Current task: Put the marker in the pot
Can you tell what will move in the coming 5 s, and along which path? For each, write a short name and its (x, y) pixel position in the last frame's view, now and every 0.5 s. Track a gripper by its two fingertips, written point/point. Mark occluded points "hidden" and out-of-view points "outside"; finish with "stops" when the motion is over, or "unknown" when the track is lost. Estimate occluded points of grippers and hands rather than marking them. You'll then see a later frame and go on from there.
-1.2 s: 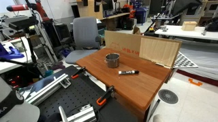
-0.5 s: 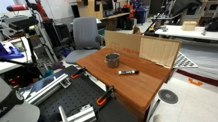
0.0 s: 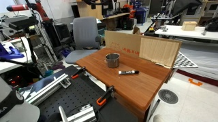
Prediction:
black and white marker: (129, 72) (129, 72) (129, 72) (129, 72) (129, 72) (129, 72) (129, 72) (129, 72) (130, 68) (129, 58) (125, 51)
gripper: (104, 15)/(94, 10) (115, 27)/(107, 21) (125, 42)/(119, 34) (133, 55)/(128, 46) (138, 64)/(134, 55) (137, 73)/(134, 64) (139, 75)/(137, 69) (140, 74)/(139, 72) (140, 70)/(140, 69) (139, 56)/(139, 55) (136, 47)/(135, 46)

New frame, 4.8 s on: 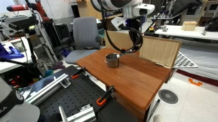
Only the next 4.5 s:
black and white marker: (126, 52) (122, 51) (118, 50) (116, 53) (115, 56) (115, 57) stops
gripper: (137, 50)/(136, 48) (131, 46)/(130, 45) (126, 45)/(125, 44) (124, 48)/(123, 47) (122, 50)/(121, 49) (123, 53)/(121, 51) (123, 54)/(119, 49) (114, 54)/(110, 48) (111, 44)/(107, 38) (111, 42)/(108, 36)

